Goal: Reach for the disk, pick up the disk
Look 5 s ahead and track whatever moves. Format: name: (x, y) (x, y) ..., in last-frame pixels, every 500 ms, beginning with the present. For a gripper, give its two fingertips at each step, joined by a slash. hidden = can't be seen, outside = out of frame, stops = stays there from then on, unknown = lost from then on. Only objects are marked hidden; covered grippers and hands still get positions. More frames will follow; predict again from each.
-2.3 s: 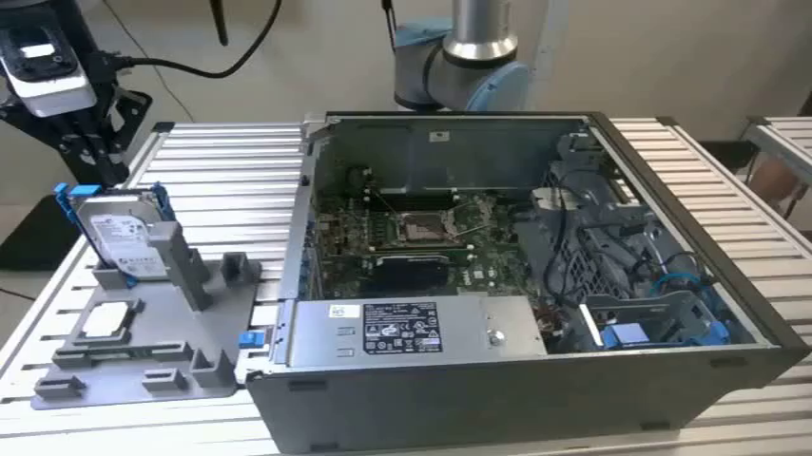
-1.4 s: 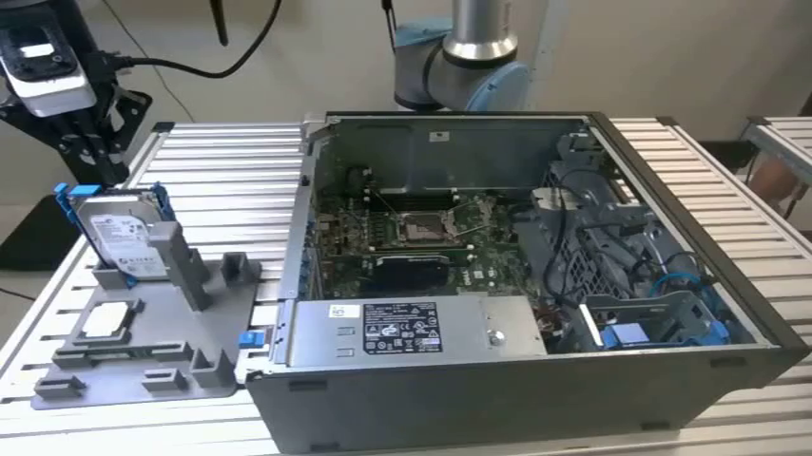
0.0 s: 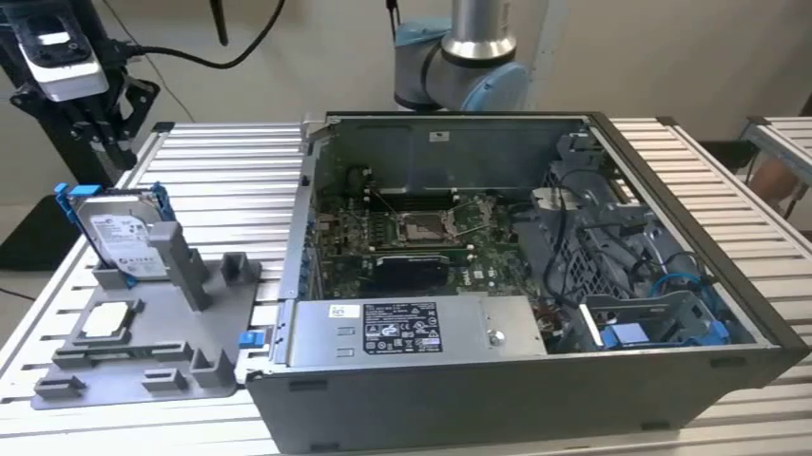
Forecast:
gripper: (130, 176)/(130, 176) (118, 172)/(118, 172) (97, 174)/(97, 174) (79, 180)/(79, 180) (74, 182)/(74, 182) stops

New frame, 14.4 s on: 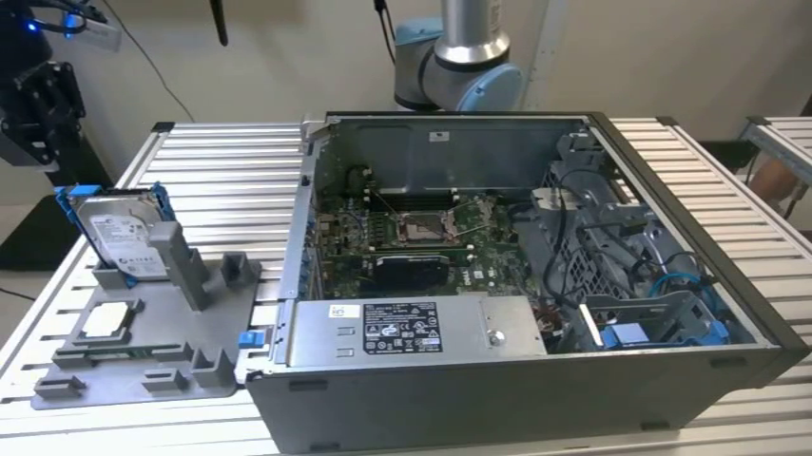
gripper: (79, 185)/(79, 185) (85, 185)/(85, 185) (90, 158)/(60, 205) (93, 164)/(64, 212) (97, 171)/(69, 219) (100, 177)/(72, 225) (102, 181)/(75, 229) (105, 184)/(78, 232) (107, 189)/(81, 238) (108, 193)/(83, 242) (109, 196)/(84, 246)

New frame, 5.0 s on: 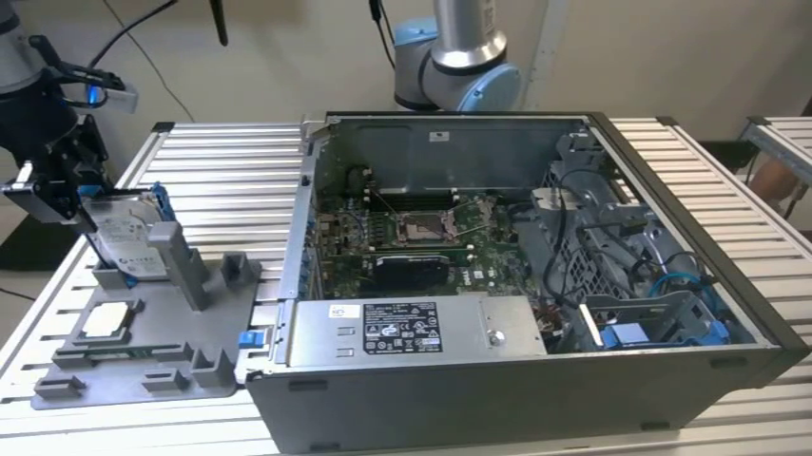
gripper: (109, 196)/(84, 246) (112, 198)/(88, 248) (115, 201)/(91, 251) (117, 203)/(93, 254) (119, 205)/(95, 256) (121, 208)/(97, 259) stops

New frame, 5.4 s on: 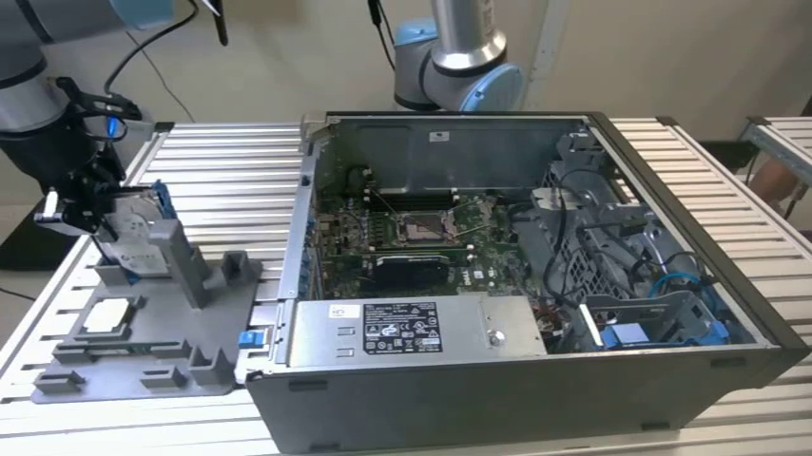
gripper: (124, 209)/(102, 261) (117, 238)/(117, 238) (117, 238)/(117, 238) stops

